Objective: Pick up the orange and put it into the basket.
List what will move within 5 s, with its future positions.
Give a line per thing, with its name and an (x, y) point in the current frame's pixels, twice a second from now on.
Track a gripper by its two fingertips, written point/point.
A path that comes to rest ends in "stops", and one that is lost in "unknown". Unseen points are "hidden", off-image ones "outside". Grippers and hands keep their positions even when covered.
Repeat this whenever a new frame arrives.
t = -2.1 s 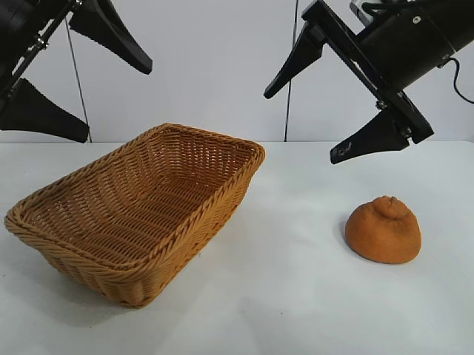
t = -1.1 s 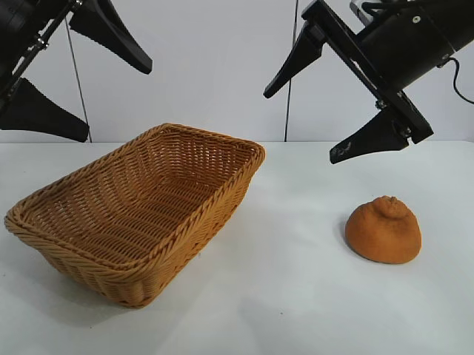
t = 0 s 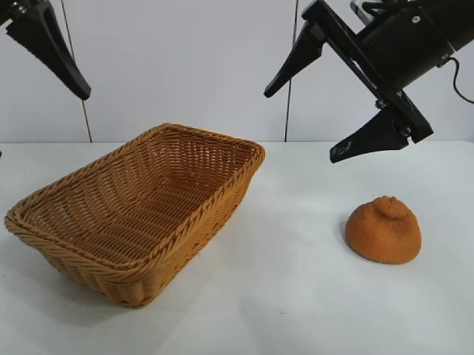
brown wicker basket: (136, 212) (136, 212) (136, 212) (136, 212) (140, 212) (149, 186) (137, 128) (119, 117) (145, 166) (176, 212) (176, 215)
robot's left gripper: (12, 161)/(70, 121) (2, 233)/(64, 190) (20, 257)/(77, 214) (45, 288)/(93, 243) (61, 282)/(80, 265) (68, 254)/(74, 248) (43, 174)/(49, 169) (11, 139)/(18, 136) (56, 168)/(63, 166) (91, 214)/(97, 212) (78, 217)/(113, 208)

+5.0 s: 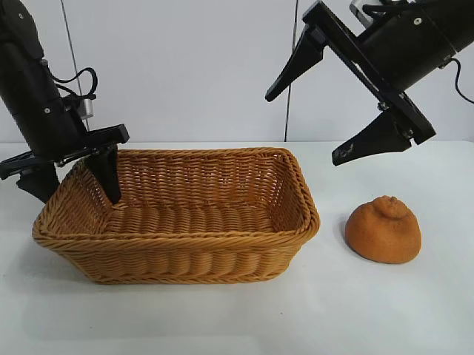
soft orange fruit: (383, 230) (383, 230) (383, 230) (383, 230) (383, 230) (383, 230) (383, 230) (383, 230) (383, 230) (386, 225) (388, 160)
robot's left gripper: (80, 218)/(112, 210) (25, 158)/(69, 156) outside outside outside stops
robot's right gripper: (280, 120)/(321, 157) (280, 120)/(321, 157) (280, 121)/(321, 158) (280, 121)/(321, 158) (278, 123)/(321, 161) (285, 134)/(329, 168) (328, 141)/(379, 163) (374, 147)/(424, 164) (370, 219)/(419, 231) (390, 239)/(394, 240) (400, 164)/(403, 165)

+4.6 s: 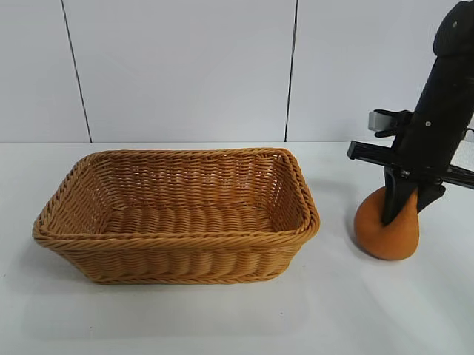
soft orange fruit: (387, 223) (388, 144) (348, 89) (235, 107) (190, 184) (194, 204) (198, 212) (200, 216) stops
robot's right gripper: (391, 234)/(394, 235) (403, 143)/(406, 143) (352, 100)/(355, 101) (220, 105)/(223, 106) (193, 193)/(196, 194) (189, 210)/(203, 212) (172, 186)/(219, 194) (233, 118)/(278, 117) (346, 96)/(389, 99) outside outside

